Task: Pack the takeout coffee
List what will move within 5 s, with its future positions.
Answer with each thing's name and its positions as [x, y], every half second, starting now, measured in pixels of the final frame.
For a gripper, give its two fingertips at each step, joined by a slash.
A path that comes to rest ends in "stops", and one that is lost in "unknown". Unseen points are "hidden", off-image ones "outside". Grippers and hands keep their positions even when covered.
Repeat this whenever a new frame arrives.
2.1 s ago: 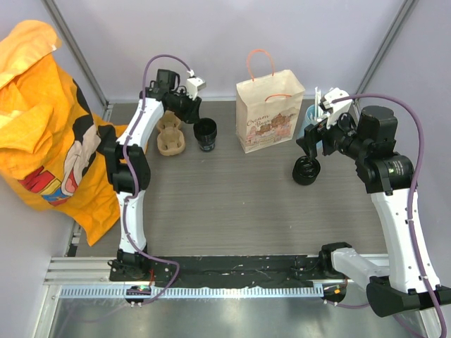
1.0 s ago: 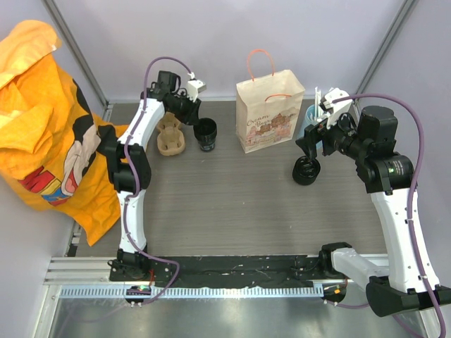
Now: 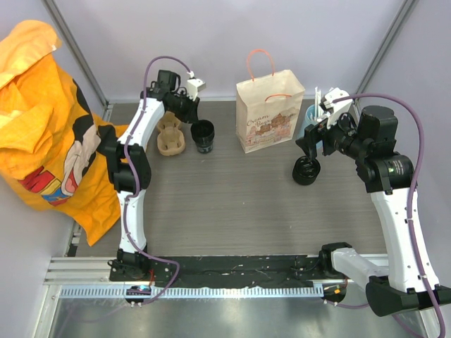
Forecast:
translucent black cup: [203, 134] [203, 133] [203, 133] [203, 132] [204, 131] [203, 126] [201, 118] [200, 110] [204, 116] [221, 161] [234, 196]
robot's left gripper: [197, 121]/[198, 122] [195, 119]/[198, 121] [197, 120]/[197, 121] [197, 121]/[197, 121] [198, 119]/[198, 119] [198, 114]/[198, 114] [192, 107]/[192, 107] [190, 94]/[191, 94] [193, 103]/[193, 103] [219, 162]/[219, 162] [232, 182]/[232, 182]
robot's right gripper: [298, 140]/[319, 125] [298, 140]/[319, 125] [298, 140]/[319, 125] [297, 140]/[318, 125] [297, 140]/[318, 125] [297, 141]/[318, 126] [296, 141]/[316, 126] [295, 140]/[316, 125] [297, 137]/[319, 123] [303, 140]/[326, 127] [305, 157]/[327, 143]

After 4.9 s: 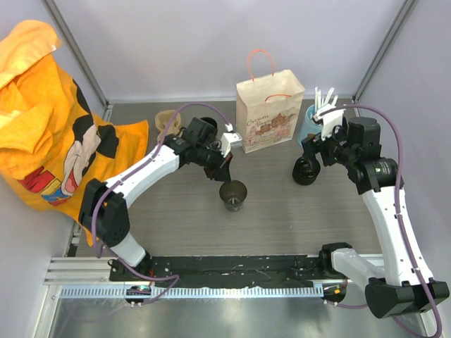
black cup lid: [307, 168] [307, 168] [307, 168] [307, 168] [307, 168] [307, 168] [307, 168] [307, 168] [308, 160] [305, 151] [291, 157]
robot's left gripper: [230, 180]/[230, 180] [234, 186]/[234, 186] [235, 183]/[236, 185] [234, 174]/[239, 182] [231, 160]/[238, 173] [221, 154]/[230, 167] [220, 154]/[229, 168] [220, 154]/[229, 167] [221, 155]/[229, 168] [222, 148]/[230, 170] [218, 138]/[221, 167]
robot's right gripper: [305, 154]/[328, 141] [304, 160]/[326, 147] [304, 159]/[327, 146] [308, 161]/[331, 149] [315, 169]/[332, 161] [314, 169]/[327, 163] [314, 166]/[321, 163] [316, 165]/[318, 164] [317, 158]/[319, 157] [314, 145]/[316, 144] [296, 153]/[297, 152]

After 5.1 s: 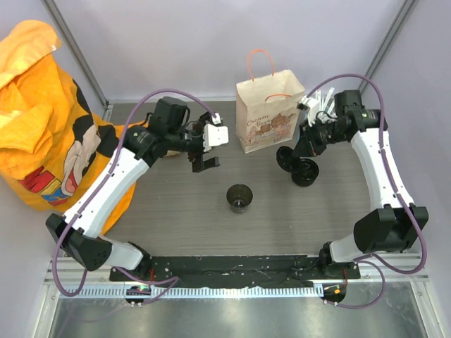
black cup lid: [288, 159] [279, 165] [271, 173] [267, 181] [270, 186] [271, 186] [269, 182] [262, 174] [250, 179] [255, 156] [263, 156]
robot's left gripper: [217, 135]/[220, 164] [223, 145]/[214, 174] [257, 160]/[243, 185] [266, 169]/[255, 186] [269, 170]/[259, 188] [267, 180]/[263, 187] [267, 181]/[263, 187] [257, 168]/[256, 175] [244, 176]/[246, 182] [252, 156]/[255, 157] [261, 152]/[264, 152]
robot's right gripper: [292, 154]/[293, 154] [278, 159]/[278, 158] [269, 166]/[269, 165] [265, 173]/[265, 171] [266, 176]/[266, 174] [265, 175]/[265, 174] [268, 175]/[267, 165] [289, 157]/[294, 143] [300, 157]/[313, 137] [278, 174]/[285, 152] [267, 178]/[270, 160]

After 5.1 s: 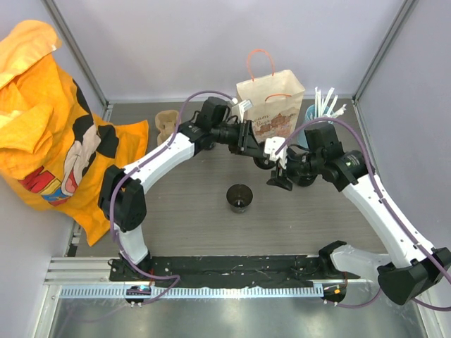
black cup lid: [265, 156] [263, 156] [261, 154] [261, 154] [260, 154] [259, 154] [259, 154] [258, 154] [258, 156] [252, 169] [245, 182]
robot's left gripper: [261, 155]/[264, 155] [258, 154]/[261, 153] [256, 153]/[259, 152] [257, 153]/[260, 152] [256, 154]/[259, 153] [256, 154]/[259, 153] [256, 154]/[259, 153] [254, 152]/[260, 149] [233, 140]/[243, 135] [200, 147]/[210, 149] [185, 164]/[195, 172]
robot's right gripper: [267, 182]/[269, 165] [264, 181]/[264, 166] [262, 172]/[262, 157] [262, 170]/[262, 157] [261, 170]/[261, 158] [260, 169]/[260, 160] [259, 164]/[259, 162] [259, 165]/[259, 163] [261, 165]/[261, 163] [245, 183]/[246, 181] [243, 191]/[243, 189]

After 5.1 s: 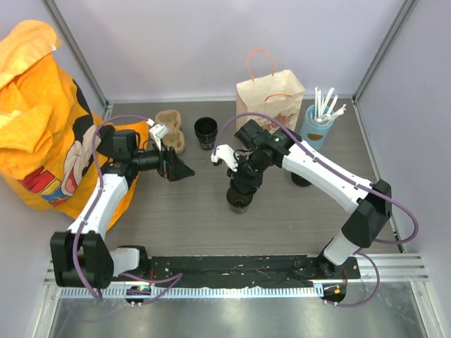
black cup lid: [245, 183] [243, 188] [241, 194] [240, 195] stops
robot's left gripper: [184, 163]/[194, 172] [177, 149]/[190, 166] [177, 160]/[190, 175] [175, 158]/[189, 174] stops
robot's right gripper: [243, 191]/[243, 190] [243, 193]/[244, 192] [242, 198]/[242, 197] [238, 202]/[238, 201] stops

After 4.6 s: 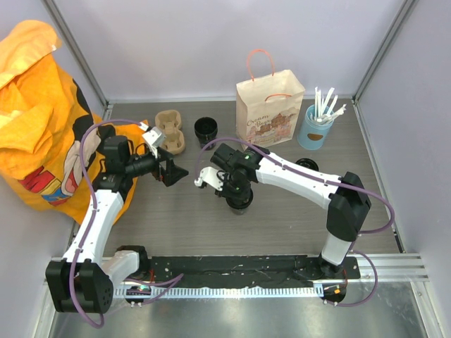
robot's left gripper: [173, 156]/[188, 171] [173, 156]/[188, 171] [173, 156]/[187, 171] [173, 156]/[187, 171] [173, 156]/[187, 171] [173, 156]/[187, 171] [173, 157]/[187, 171] [194, 167]/[204, 181] [205, 148]/[212, 162] [219, 168]/[229, 179] [226, 183]/[237, 191]
robot's right gripper: [238, 203]/[238, 202] [237, 202]/[237, 200] [238, 206]/[238, 204] [238, 203]/[238, 202] [238, 204]/[239, 201] [238, 206]/[239, 199] [236, 201]/[237, 191] [257, 181]/[264, 167] [262, 179]/[276, 163] [256, 182]/[269, 172] [257, 186]/[270, 176]

